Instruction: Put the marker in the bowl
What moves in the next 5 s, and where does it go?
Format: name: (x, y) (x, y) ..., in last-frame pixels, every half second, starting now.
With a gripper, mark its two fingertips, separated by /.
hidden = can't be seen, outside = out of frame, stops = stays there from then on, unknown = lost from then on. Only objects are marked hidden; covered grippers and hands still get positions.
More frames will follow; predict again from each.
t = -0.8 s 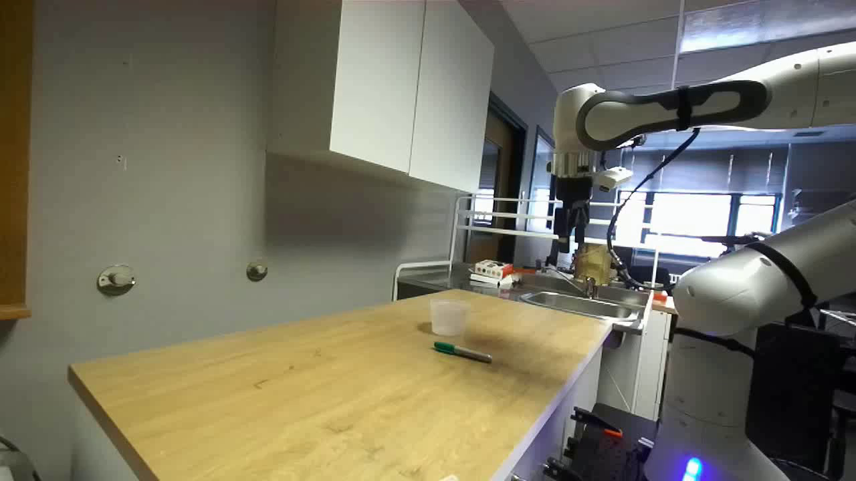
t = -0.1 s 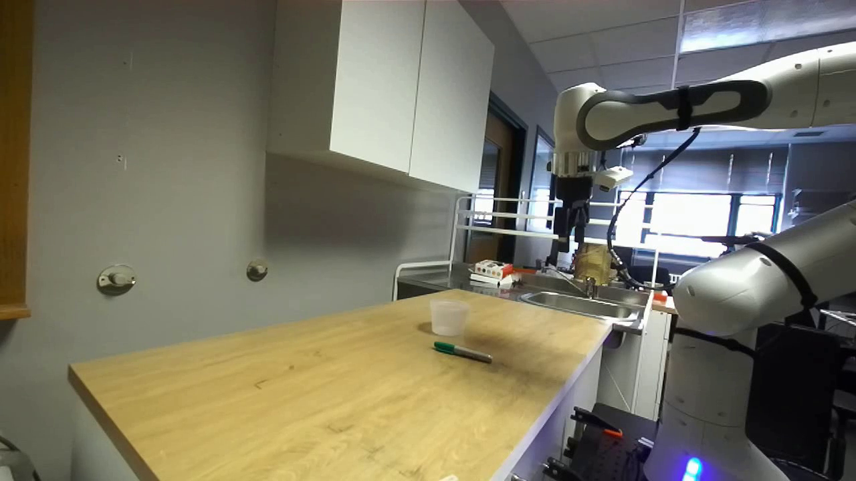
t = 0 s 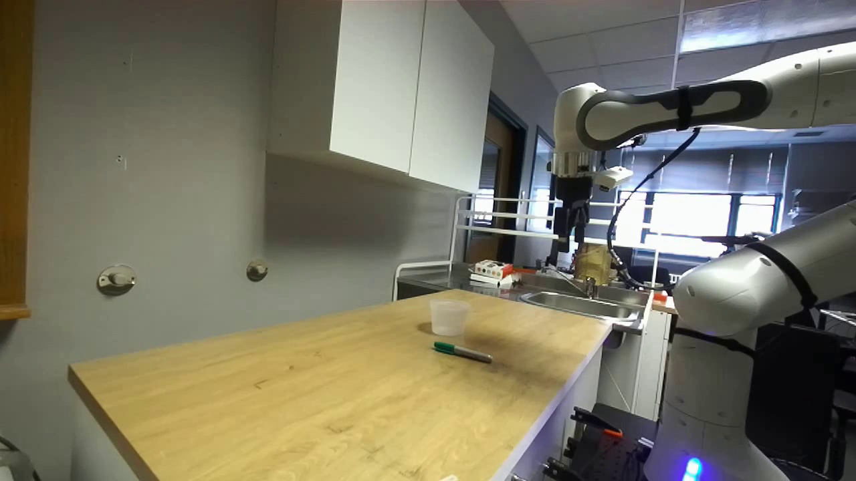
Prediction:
green-capped marker: (463, 353) (463, 353) (463, 353) (463, 353) (463, 353) (463, 353) (463, 353) (461, 350) (457, 343) (453, 327) (451, 292)
gripper: (578, 241)/(564, 250) (570, 244)/(556, 253) (520, 257)/(507, 269) (475, 270)/(464, 285) (462, 295)/(448, 307) (465, 320)/(446, 328) (469, 336)/(450, 344) (471, 350)/(457, 357) (466, 350)/(462, 352) (453, 322)/(450, 324) (440, 256)/(436, 258)

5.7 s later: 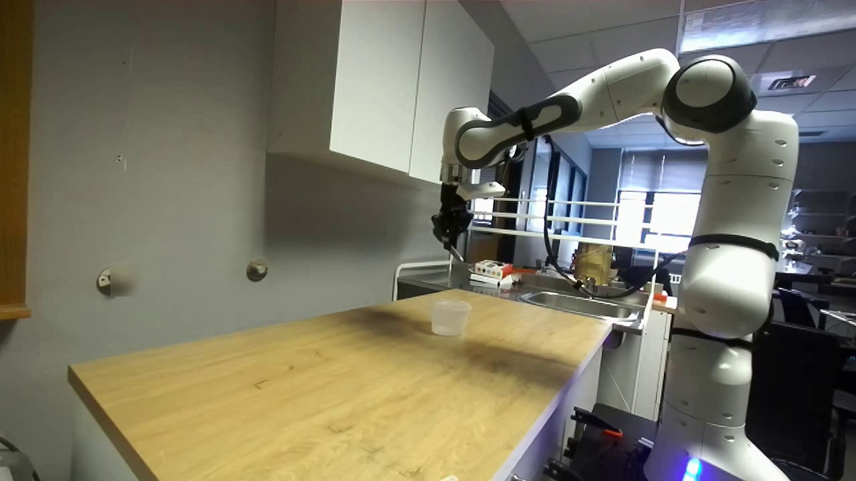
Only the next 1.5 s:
green-capped marker: (449, 246) (448, 269) (447, 291) (445, 313)
gripper: (452, 246)/(448, 247) (450, 264)/(445, 266) (448, 282)/(443, 283) (455, 283)/(437, 288)

